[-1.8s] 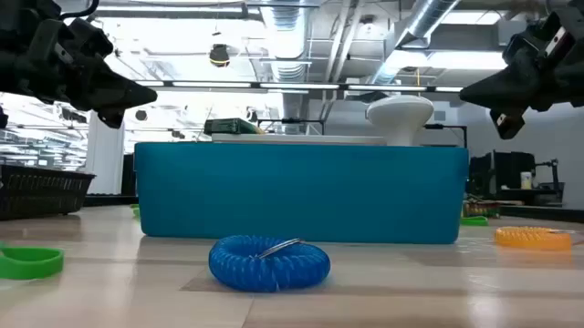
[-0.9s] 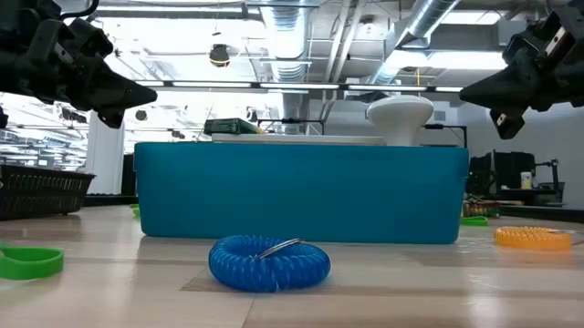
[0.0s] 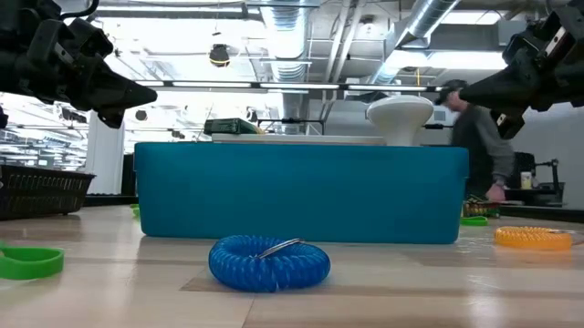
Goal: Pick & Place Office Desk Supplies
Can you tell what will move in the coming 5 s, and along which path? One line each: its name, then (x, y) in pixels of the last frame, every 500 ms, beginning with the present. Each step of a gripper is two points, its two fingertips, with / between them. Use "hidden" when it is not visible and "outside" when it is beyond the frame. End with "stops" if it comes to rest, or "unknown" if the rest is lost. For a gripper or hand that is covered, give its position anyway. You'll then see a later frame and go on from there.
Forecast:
robot's left gripper: (157, 100)/(157, 99) (159, 74)/(159, 72) (157, 46)/(157, 45) (151, 69)/(152, 67) outside outside outside outside outside outside outside
robot's right gripper: (460, 96)/(460, 97) (460, 96)/(460, 97) (460, 96)/(460, 97) (456, 53)/(456, 55) (455, 40)/(455, 41) (458, 31)/(457, 36) (468, 11)/(463, 23) (474, 0)/(468, 12) outside outside outside

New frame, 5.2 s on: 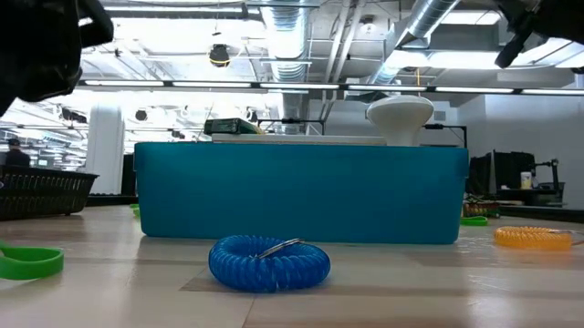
green packet in clear wrap: hidden hidden (2, 175) hidden hidden hidden (334, 13) (303, 68) (232, 128) (211, 161) (210, 173)
robot's left gripper: outside outside outside outside outside outside (315, 27)/(325, 10) (295, 104)/(312, 96) (227, 143)/(246, 140) (217, 169)/(234, 167) (217, 176)/(236, 174)

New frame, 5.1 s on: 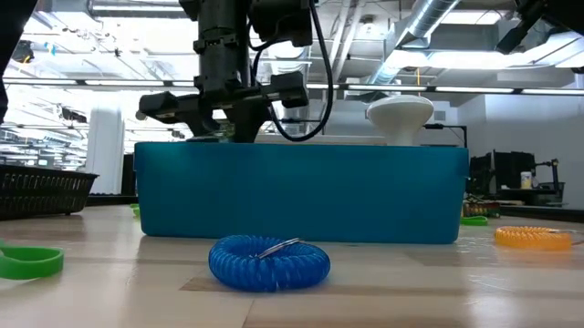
robot's left gripper: (217, 178)/(239, 176) (217, 181)/(246, 177) (215, 157)/(242, 153) (219, 95)/(242, 87) (193, 87)/(212, 83) (190, 100)/(212, 96) (193, 115)/(209, 97) (198, 134)/(208, 112) (213, 136)/(219, 113) (220, 142)/(226, 119) (220, 139)/(224, 117)

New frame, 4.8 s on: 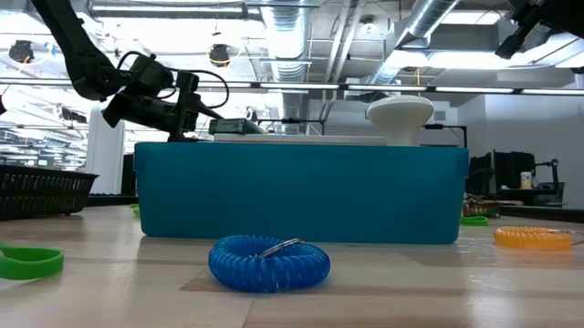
dark green box: (236, 127) (236, 127) (236, 126) (235, 126) (234, 126) (235, 126) (235, 126) (229, 105) (228, 64) (232, 26) (262, 13)
robot's left gripper: (220, 140)/(225, 118) (219, 137)/(223, 114) (217, 131)/(219, 115) (214, 132)/(217, 119) (215, 135)/(219, 114) (219, 134)/(223, 114) (220, 130)/(222, 121) (214, 106)/(215, 98) (204, 60)/(205, 50) (204, 30)/(206, 19) (241, 5)/outside

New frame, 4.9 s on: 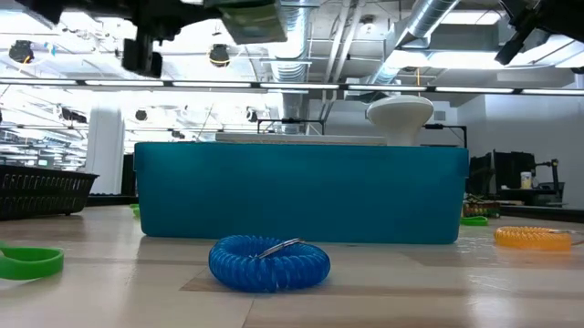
dark green box: (248, 15) (316, 5) (353, 18) (329, 66) (306, 113) (280, 126) (263, 153) (244, 167) (238, 174) stops
robot's left gripper: (226, 10)/outside outside outside (321, 37)/(333, 27) (283, 104)/(296, 97) (260, 115)/(273, 109) (248, 143)/(262, 139) (234, 148)/(247, 145) (229, 149)/(252, 143) (226, 150)/(259, 141) (264, 107)/(290, 94)

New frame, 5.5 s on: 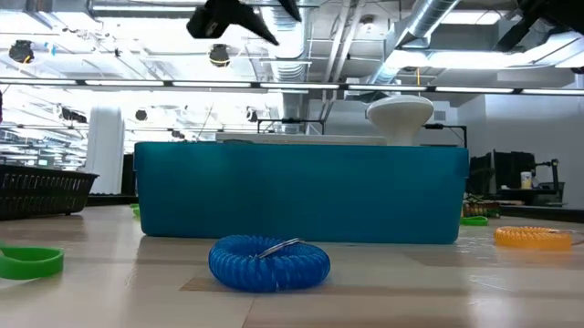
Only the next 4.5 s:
robot's left gripper: (278, 41)/(296, 20) (230, 27)/(242, 10) (213, 7)/outside (191, 20)/(199, 5) (221, 20)/(227, 0) (229, 11)/outside (230, 8)/outside stops
robot's right gripper: outside outside outside outside (488, 80)/(496, 86) (477, 139)/(484, 146) (487, 173)/(495, 181) (499, 187)/(508, 194) (498, 193)/(506, 200) (487, 197)/(495, 203)

